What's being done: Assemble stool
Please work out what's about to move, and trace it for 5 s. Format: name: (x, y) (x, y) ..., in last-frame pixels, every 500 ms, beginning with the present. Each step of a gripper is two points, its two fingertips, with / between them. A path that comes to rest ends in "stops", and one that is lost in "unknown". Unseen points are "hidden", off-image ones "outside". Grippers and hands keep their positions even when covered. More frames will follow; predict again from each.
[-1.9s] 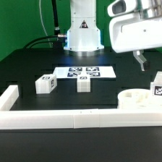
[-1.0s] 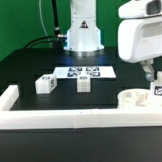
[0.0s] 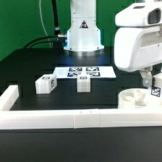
white tagged stool leg: (156, 90) (148, 91) (139, 91) (129, 89) (126, 89) stops
gripper: (151, 85)/(161, 81) (141, 84)/(157, 83) (133, 83)/(149, 84) (128, 81)/(137, 85) (127, 80)/(135, 85) (116, 62)/(130, 66) (117, 63)/(131, 67) (109, 62)/(126, 66) (96, 63)/(120, 64) (69, 72)/(96, 72) (66, 74)/(93, 72)

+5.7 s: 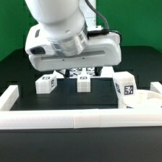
white tagged stool leg: (84, 82) (84, 82) (84, 82) (84, 82) (84, 82) (84, 82) (85, 83) (85, 81) (89, 71) (106, 54) (129, 40)
gripper: (70, 75)/(95, 73) (66, 76)/(90, 76) (73, 80)/(96, 80) (73, 82)/(96, 82) (73, 82)/(96, 83) (74, 81)/(96, 83) (78, 82)/(92, 83) (79, 82)/(91, 83) (85, 58)/(97, 58) (95, 58)/(108, 58) (127, 32)/(142, 31)

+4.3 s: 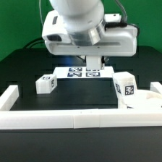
white tagged stool leg: (95, 62) (123, 42) (138, 36) (158, 51) (157, 59) (150, 69) (152, 70) (154, 76) (155, 82) stops
gripper: (89, 61)/(102, 61) (121, 37)/(136, 37) (133, 35)/(149, 34) (154, 45)/outside (145, 53)/(161, 51) (138, 66)/(154, 64) (143, 64)/(159, 63) (147, 72)/outside (147, 77)/outside (148, 77)/outside (142, 78)/outside

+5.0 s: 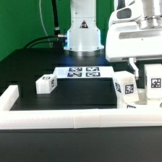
round white stool seat: (140, 101) (140, 101) (140, 101) (140, 101) (140, 101) (137, 102) (136, 101) (137, 101) (139, 101) (141, 101) (141, 101)
white tagged stool leg: (126, 87) (126, 87) (126, 87) (126, 87) (125, 87) (122, 88) (121, 88) (121, 87) (122, 85) (124, 85) (125, 87)
white tagged stool leg: (154, 83) (154, 83) (154, 83) (154, 83) (154, 83) (151, 83) (149, 83) (151, 83) (153, 84) (154, 85) (156, 86)
gripper: (142, 78)/outside (140, 78)/outside (143, 72)/outside (140, 74)/outside (139, 73)/outside (137, 78)/(161, 77) (141, 77)/(157, 78) (144, 78)/(155, 81) (148, 78)/(153, 82) (158, 78)/(154, 83) (160, 76)/(156, 83)

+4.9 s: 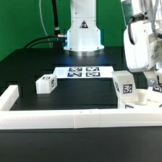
white tagged stool leg: (125, 87) (125, 87) (125, 87) (125, 87) (125, 87) (125, 87) (126, 88) (127, 89) (127, 88) (128, 88) (130, 87)
gripper: (161, 77)/(155, 84) (157, 64)/outside (151, 66)/outside (148, 70)/outside (147, 77)/outside (150, 80)/outside (153, 78)/outside (150, 78)/outside (153, 77)/outside (160, 78)/outside outside

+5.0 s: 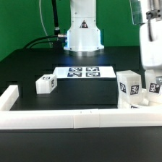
round white stool seat: (141, 102) (138, 102) (136, 102) (136, 102) (136, 102) (136, 102) (136, 102) (136, 102) (136, 102) (138, 102) (140, 101)
white tagged stool leg: (130, 87) (126, 88) (123, 89) (123, 89) (123, 89) (123, 89) (123, 89) (123, 89) (124, 88) (126, 88) (127, 87)
white tagged stool leg: (155, 87) (150, 86) (148, 85) (148, 85) (148, 85) (148, 85) (148, 85) (148, 85) (148, 85) (151, 85) (155, 86)
gripper: outside outside outside (157, 67)/outside (147, 67)/outside (143, 67)/outside (139, 69)/outside (143, 77)/outside (143, 79)/outside (148, 77)/outside (148, 77)/outside

